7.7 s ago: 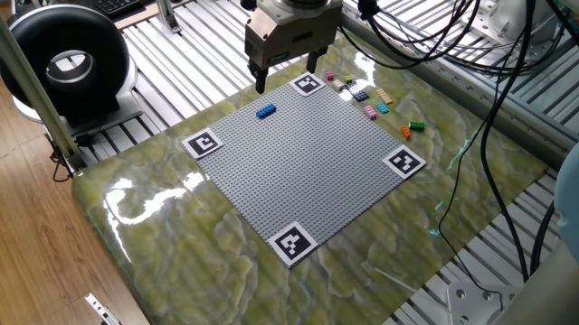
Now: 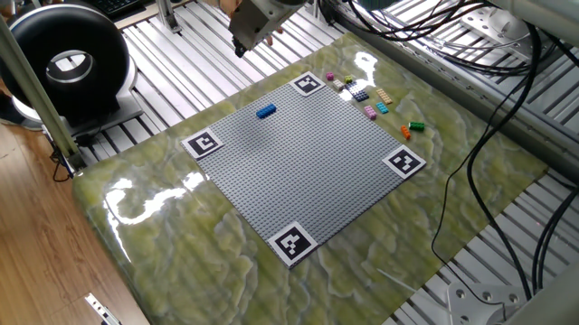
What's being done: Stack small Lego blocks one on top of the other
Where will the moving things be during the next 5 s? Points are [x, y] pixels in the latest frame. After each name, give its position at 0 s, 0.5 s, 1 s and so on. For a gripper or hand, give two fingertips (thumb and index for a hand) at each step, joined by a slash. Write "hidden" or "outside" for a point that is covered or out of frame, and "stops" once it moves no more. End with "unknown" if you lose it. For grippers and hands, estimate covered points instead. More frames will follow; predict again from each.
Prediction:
human hand: [270, 44]/[280, 32] [255, 34]/[266, 27] [241, 24]/[252, 22] [195, 11]/[205, 23] outside outside outside outside outside outside outside
gripper: [257, 39]/[259, 37] [254, 41]/[257, 39] [263, 47]/[265, 45] [273, 64]/[276, 62] [282, 76]/[284, 74] [288, 82]/[290, 80] [287, 86]/[289, 84] [290, 87]/[293, 85] [293, 87]/[295, 85] stops

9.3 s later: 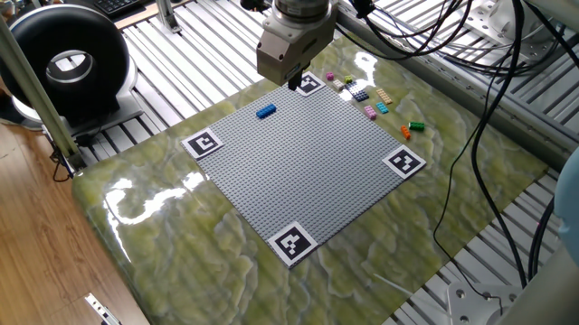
gripper: [295, 87]/[297, 85] [294, 88]/[296, 86] [295, 89]/[297, 87] [295, 89]/[298, 87] [296, 89]/[299, 87] [307, 90]/[309, 87] [312, 96]/[314, 94] [342, 106]/[344, 104] [358, 109]/[359, 107] [364, 109]/[364, 107] [363, 116]/[364, 113]

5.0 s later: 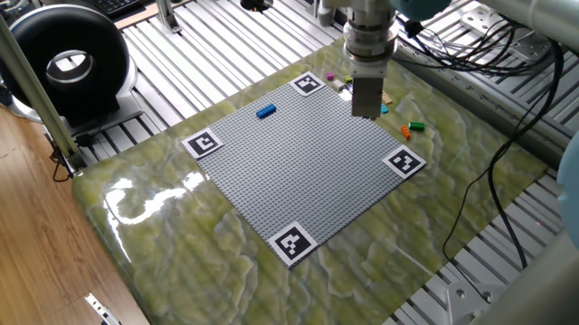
gripper: [365, 115]/[365, 113] [361, 113]/[361, 110] [369, 113]/[367, 105] [366, 107]/[363, 99] [368, 102]/[365, 95] [372, 113]/[365, 99] [373, 115]/[365, 102] [375, 118]/[363, 99] [374, 120]/[361, 100] [371, 118]/[363, 105] [371, 118]/[363, 105]

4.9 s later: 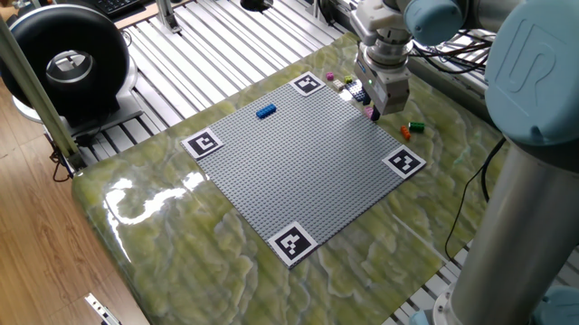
light pink Lego brick: [370, 112] [370, 112] [370, 112] [369, 111] [373, 108] [376, 105] hidden hidden hidden hidden [350, 86]
gripper: [371, 118]/[363, 105] [371, 118]/[363, 105] [368, 115]/[364, 108] [368, 114]/[364, 109] [367, 112]/[366, 110] [374, 107]/[373, 105] [363, 100]/[364, 98] [352, 98]/[354, 96] [356, 95]/[357, 93] [353, 93]/[354, 91] [347, 88]/[349, 86]

